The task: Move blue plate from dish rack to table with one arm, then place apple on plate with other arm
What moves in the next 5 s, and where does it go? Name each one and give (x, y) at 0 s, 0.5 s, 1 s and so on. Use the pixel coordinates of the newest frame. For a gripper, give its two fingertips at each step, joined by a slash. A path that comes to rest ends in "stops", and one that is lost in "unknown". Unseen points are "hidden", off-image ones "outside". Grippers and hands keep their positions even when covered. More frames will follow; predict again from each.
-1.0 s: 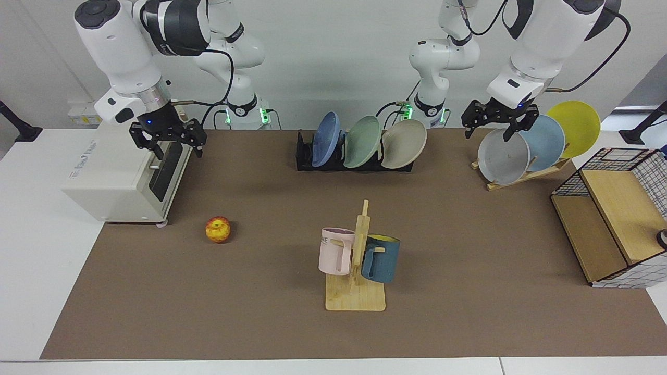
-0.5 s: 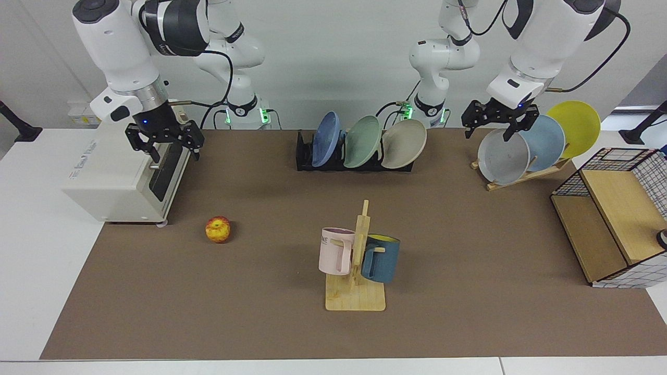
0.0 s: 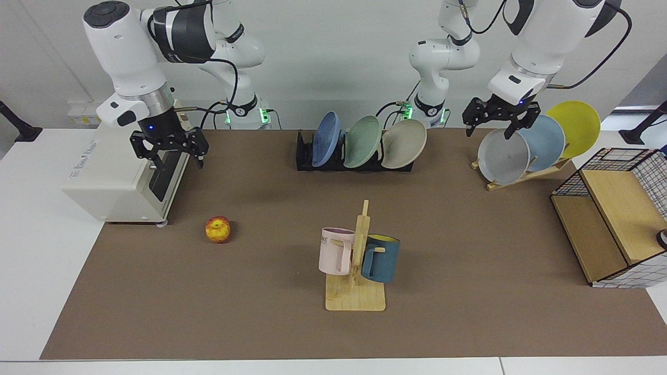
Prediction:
blue plate: (326, 139) (326, 139) (326, 139) (326, 139) (326, 139) (326, 138) (327, 136) (331, 135) (348, 151) (369, 169) (371, 192)
red-yellow apple: (218, 229) (218, 229) (218, 229) (218, 229) (218, 229) (217, 230) (214, 230) (207, 228) (197, 213) (195, 210) (207, 207)
robot's left gripper: (469, 135)/(504, 137) (445, 129)/(480, 134) (388, 120)/(419, 130) (346, 116)/(374, 124) (327, 128)/(351, 134) (332, 130)/(344, 133) (337, 123)/(340, 124) (343, 123)/(346, 124) (358, 136)/(361, 136) (391, 164)/(394, 165) (391, 194)/(393, 195)
robot's right gripper: (165, 170)/(202, 168) (178, 188)/(213, 185) (187, 220)/(220, 217) (197, 228)/(228, 225) (201, 233)/(231, 228) (207, 234)/(229, 229) (205, 235)/(228, 230) (194, 230)/(219, 226) (187, 216)/(212, 212) stops

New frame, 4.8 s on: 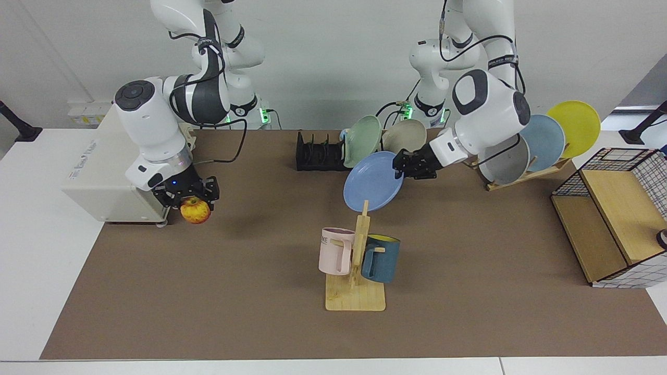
blue plate: (373, 181) (368, 205) (352, 208) (342, 210) stops
red-yellow apple: (195, 210) (221, 204) (262, 195) (288, 192) (319, 194) (341, 202) stops
robot's left gripper: (393, 178)/(395, 180) (388, 205)/(390, 206) (368, 207)/(372, 209) (362, 205)/(372, 211) (381, 199)/(401, 207) (418, 170)/(447, 177) (440, 141)/(472, 146) (451, 141)/(487, 145) (456, 139)/(491, 143) (462, 138)/(497, 141) (462, 138)/(497, 141)
robot's right gripper: (187, 213)/(212, 209) (212, 208)/(236, 205) (262, 196)/(286, 194) (277, 194)/(300, 193) (306, 196)/(328, 195) (335, 204)/(355, 204) (332, 207)/(352, 207) (327, 208)/(349, 209) (310, 205)/(340, 206) (225, 185)/(259, 182) (187, 160)/(223, 154)

